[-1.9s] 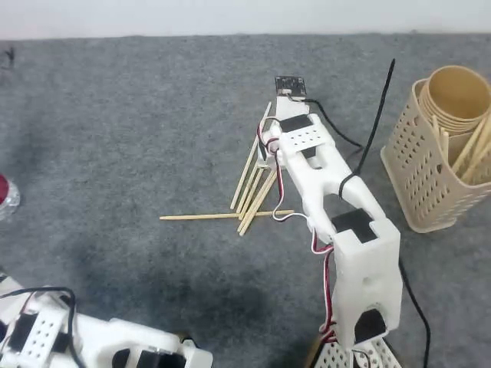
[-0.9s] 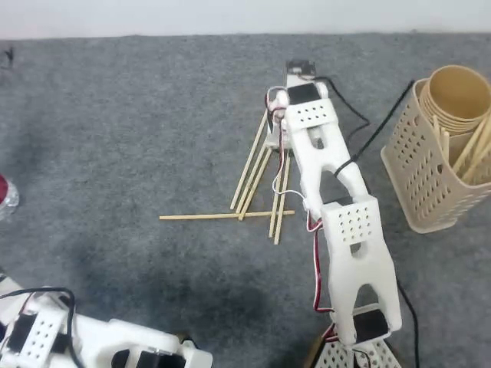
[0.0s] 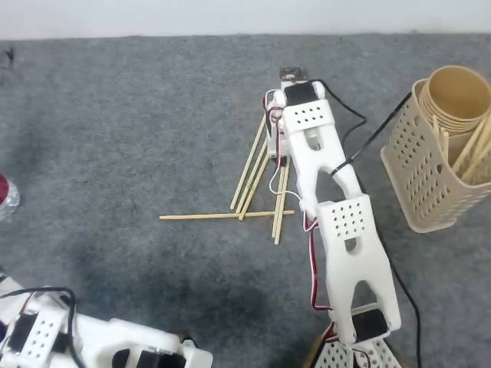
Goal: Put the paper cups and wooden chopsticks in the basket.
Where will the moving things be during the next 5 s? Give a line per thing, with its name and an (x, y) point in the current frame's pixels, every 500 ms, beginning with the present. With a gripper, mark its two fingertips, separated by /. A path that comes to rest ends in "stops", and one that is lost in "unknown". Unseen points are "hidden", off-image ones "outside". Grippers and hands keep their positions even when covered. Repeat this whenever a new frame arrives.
wooden chopstick: (282, 176) (282, 176) (288, 150) (294, 124) (301, 98) (411, 73) (482, 81) hidden hidden hidden hidden
wooden chopstick: (285, 182) (285, 182) (292, 156) (299, 130) (305, 103) (415, 79) (485, 86) hidden hidden (474, 156) (472, 158)
right gripper: (278, 165)/(295, 163) (272, 169)/(290, 166) (282, 140)/(296, 139) (291, 111)/(303, 111) (301, 83)/(309, 83) (405, 54)/(423, 56) (478, 94)/(489, 99) (489, 103)/(489, 108) (489, 106)/(489, 120) (387, 82)/(433, 86) (321, 111)/(355, 114)

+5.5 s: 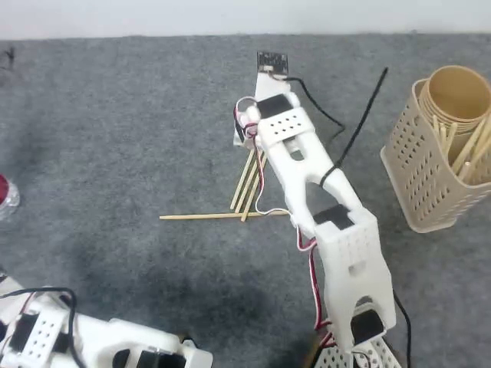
wooden chopstick: (258, 159) (258, 159) (266, 165) (279, 136) (357, 73) hidden hidden (484, 138) hidden hidden (468, 151)
wooden chopstick: (262, 166) (262, 166) (269, 171) (282, 140) (361, 75) hidden hidden (487, 143) hidden hidden (476, 155)
right gripper: (254, 140)/(277, 142) (256, 155)/(275, 159) (263, 163)/(275, 164) (277, 132)/(286, 132) (356, 51)/(372, 52) outside (489, 86)/(489, 92) outside outside (489, 102)/(489, 111) (379, 104)/(406, 106)

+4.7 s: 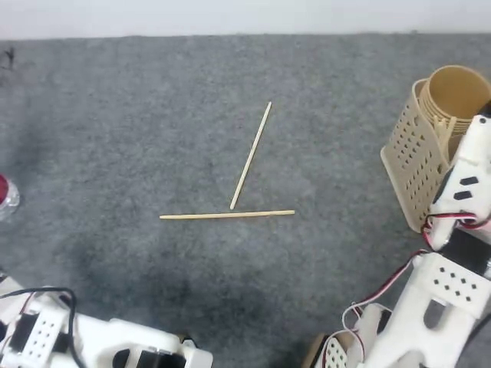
wooden chopstick: (251, 156) (251, 156) (251, 156) (251, 156) (251, 159) (248, 168) (245, 177) (242, 207) (247, 225) (245, 222) (245, 228)
right gripper: (489, 100)/(489, 115) (304, 106)/(349, 100) (250, 144)/(275, 143) (248, 152)/(265, 153) (247, 161)/(256, 162) (246, 171)/(252, 168) (245, 181)/(249, 175) (250, 215)/(254, 209) (253, 230)/(255, 223) (250, 225)/(252, 218) (249, 232)/(252, 215)

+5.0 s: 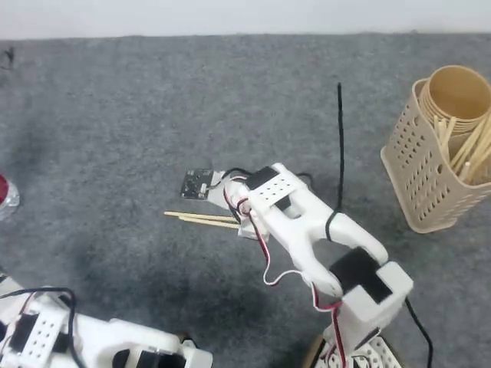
wooden chopstick: (245, 228) (244, 224) (235, 173) (326, 141) (442, 114) hidden hidden hidden hidden (471, 146) (471, 147)
wooden chopstick: (231, 219) (231, 219) (223, 164) (319, 133) (440, 107) hidden hidden hidden hidden (475, 146) (474, 147)
left gripper: outside outside outside outside outside outside outside outside outside (103, 190)/(157, 186) (112, 205)/(157, 202)
right gripper: (249, 232)/(252, 215) (248, 227)/(249, 219) (241, 177)/(244, 167) (329, 137)/(333, 133) (441, 99)/(446, 103) (485, 94)/(489, 101) (485, 109)/(489, 118) (466, 130)/(479, 140) (422, 161)/(450, 167) (382, 190)/(422, 192) (377, 195)/(416, 192)

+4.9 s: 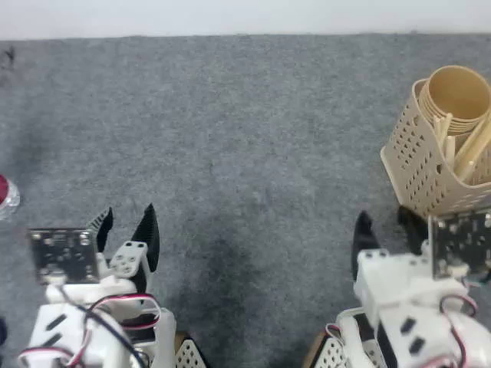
wooden chopstick: (441, 144) (441, 144) hidden hidden hidden hidden hidden hidden hidden (287, 182) (287, 182)
wooden chopstick: (470, 159) hidden hidden hidden hidden hidden hidden hidden hidden (303, 180) (303, 180)
wooden chopstick: (468, 151) hidden hidden hidden hidden hidden hidden hidden hidden (295, 150) (295, 150)
wooden chopstick: (473, 152) hidden hidden hidden hidden hidden hidden hidden hidden (298, 152) (298, 152)
wooden chopstick: (471, 147) hidden hidden hidden hidden hidden hidden hidden hidden (295, 145) (295, 145)
wooden chopstick: (474, 147) hidden hidden hidden hidden hidden hidden hidden hidden (296, 143) (296, 143)
beige perforated basket: (440, 159) (440, 159) (440, 159) (422, 159) (376, 158) (330, 158) (294, 162) (275, 175) stops
stack of brown paper cups: (453, 106) (453, 106) hidden hidden hidden hidden (271, 125) (247, 147) stops
left gripper: (110, 207)/(151, 203) (117, 198)/(181, 198) (129, 213)/(192, 211) (137, 222)/(198, 219) stops
right gripper: (364, 211)/(402, 206) (431, 130)/(474, 135) (424, 114)/(465, 120) (400, 109)/(435, 115) (350, 122)/(375, 123) (300, 136)/(315, 131) (262, 154)/(272, 145) (241, 178)/(255, 166) (234, 157)/(275, 102) (412, 146)/(488, 150) (365, 214)/(424, 210)

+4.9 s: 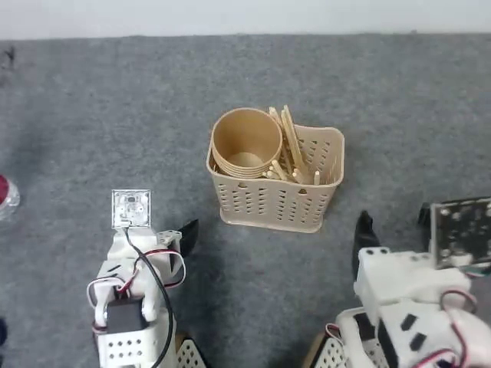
left gripper: (137, 222)/(198, 219) (137, 222)/(198, 219) (140, 235)/(201, 232) (143, 242)/(203, 240) (143, 242)/(192, 240) (143, 242)/(172, 240) (143, 242)/(163, 241) stops
right gripper: (365, 210)/(426, 203) (365, 231)/(418, 239) (360, 242)/(406, 250) (350, 250)/(386, 254) (339, 252)/(362, 251) (341, 251)/(354, 251) stops

